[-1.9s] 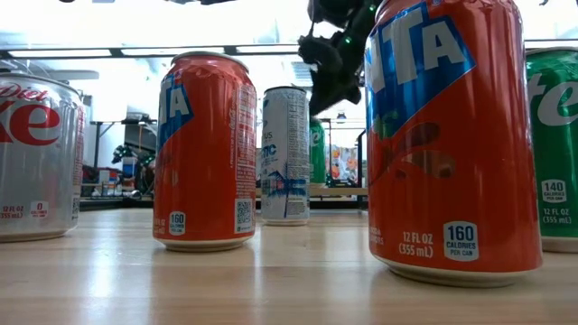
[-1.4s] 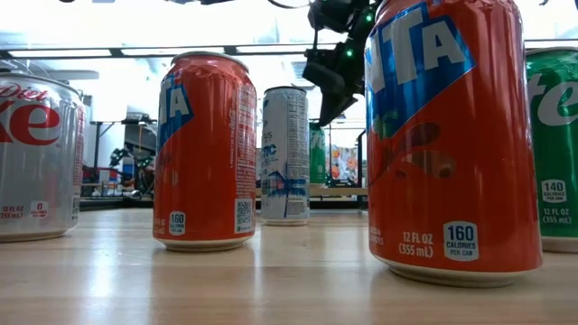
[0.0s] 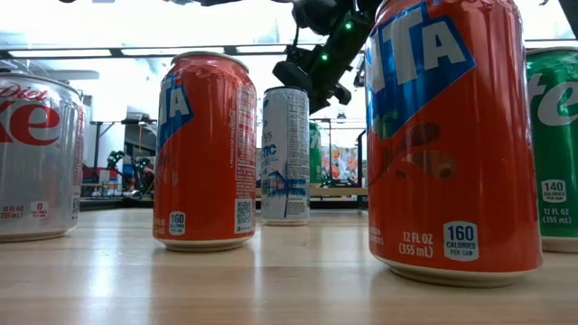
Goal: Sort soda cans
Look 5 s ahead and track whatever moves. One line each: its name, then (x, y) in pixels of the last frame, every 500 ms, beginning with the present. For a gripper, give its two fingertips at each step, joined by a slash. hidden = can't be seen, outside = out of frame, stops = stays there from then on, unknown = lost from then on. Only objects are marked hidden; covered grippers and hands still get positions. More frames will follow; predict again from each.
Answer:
robot's left gripper: outside outside outside outside outside outside outside outside/(248, 1) outside (236, 1)/(236, 0) (221, 34)/(221, 34)
robot's right gripper: (292, 123)/(292, 123) (302, 118)/(302, 118) (309, 123)/(309, 123) (305, 105)/(305, 105) (313, 137)/(313, 137) (304, 136)/(304, 136) (291, 138)/(291, 138) (296, 131)/(296, 131) (321, 120)/(321, 120) (313, 123)/(313, 123) (307, 129)/(307, 129)

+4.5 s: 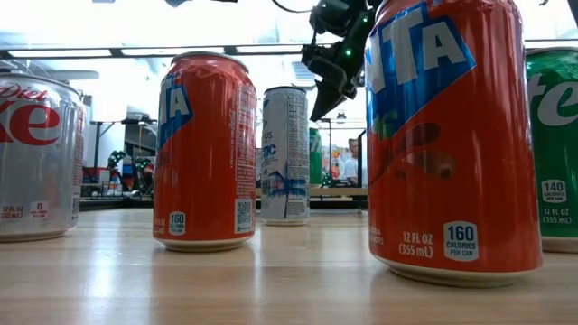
robot's left gripper: (236, 1)/(236, 0) (221, 34)/(221, 34) (230, 53)/(230, 53) (248, 69)/(248, 69) (268, 45)/(268, 45) (277, 13)/(277, 13) stops
robot's right gripper: (313, 123)/(313, 123) (307, 129)/(307, 129) (306, 127)/(306, 127) (309, 132)/(309, 132) (310, 129)/(310, 129) (305, 132)/(305, 132) stops

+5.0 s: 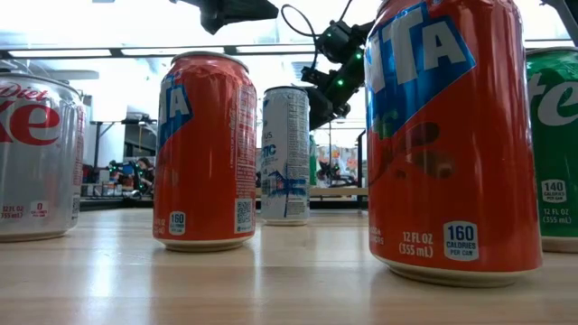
robot's left gripper: (277, 13)/(277, 13) (277, 13)/(277, 13) (277, 13)/(277, 13) (277, 9)/(277, 9) outside outside outside stops
robot's right gripper: (304, 133)/(304, 133) (305, 140)/(305, 140) (305, 141)/(305, 141) (312, 93)/(312, 93) (357, 36)/(357, 36) (452, 24)/(452, 24) (515, 8)/(515, 8) (442, 55)/(442, 55) (417, 101)/(417, 101) (398, 104)/(398, 104) (401, 107)/(400, 108)

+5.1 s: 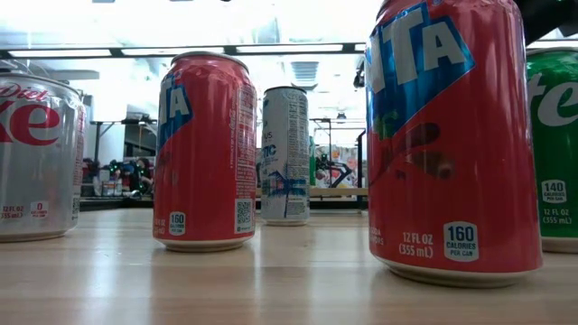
robot's right gripper: (399, 104)/(399, 106) (399, 104)/(398, 108) (403, 113)/(402, 113) (409, 124)/(410, 124) (413, 134)/(415, 134) (423, 150)/(425, 150) (424, 167)/(427, 168) (413, 181)/(417, 177) (395, 182)/(404, 175) (394, 185)/(400, 180) (388, 154)/(394, 155)

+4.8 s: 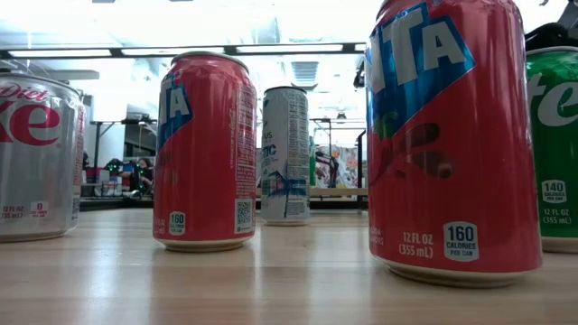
silver Diet Coke can: hidden (363, 102) (352, 106) (333, 112) (322, 120) (330, 147) (333, 153) stops
robot's right gripper: (393, 176)/(399, 172) (373, 117)/(379, 123) (336, 88)/(350, 94) (320, 105)/(340, 111) (316, 120)/(338, 120) (320, 147)/(343, 146) (324, 153)/(348, 150) (324, 157)/(348, 154) (321, 157)/(350, 153) (322, 137)/(349, 135) (301, 75)/(323, 82)

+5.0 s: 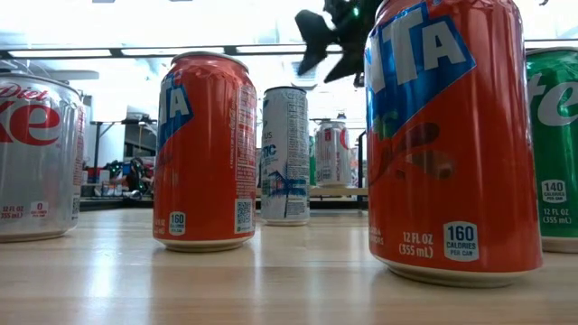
robot's right gripper: (301, 75)/(323, 82) (329, 73)/(335, 75) (335, 103)/(335, 103) (340, 116)/(340, 116) (345, 122)/(345, 122) (343, 124)/(343, 124) (343, 125)/(343, 125) (335, 121)/(335, 121) (334, 127)/(334, 127) (340, 122)/(340, 122) (339, 116)/(339, 116)

